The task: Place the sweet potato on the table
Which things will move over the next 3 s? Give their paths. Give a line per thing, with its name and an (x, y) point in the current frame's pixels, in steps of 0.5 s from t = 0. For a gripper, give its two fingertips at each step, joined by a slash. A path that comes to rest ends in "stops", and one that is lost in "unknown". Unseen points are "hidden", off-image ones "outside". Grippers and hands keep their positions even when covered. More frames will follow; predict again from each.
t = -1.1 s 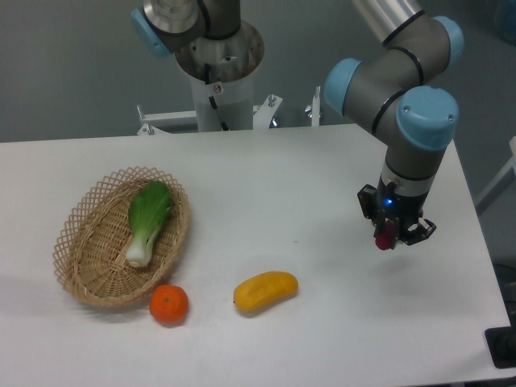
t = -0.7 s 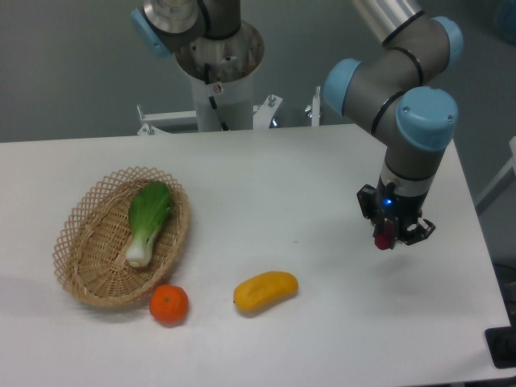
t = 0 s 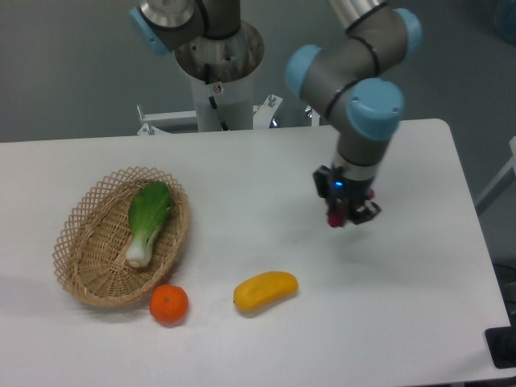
purple sweet potato: (351, 207) (305, 196) (271, 192) (258, 195) stops
gripper: (342, 220)/(337, 216) (291, 203)/(287, 199) (258, 202)/(254, 198) (253, 213)/(234, 187) (263, 223)/(240, 192) (322, 234)/(292, 205) (373, 240)/(338, 211)

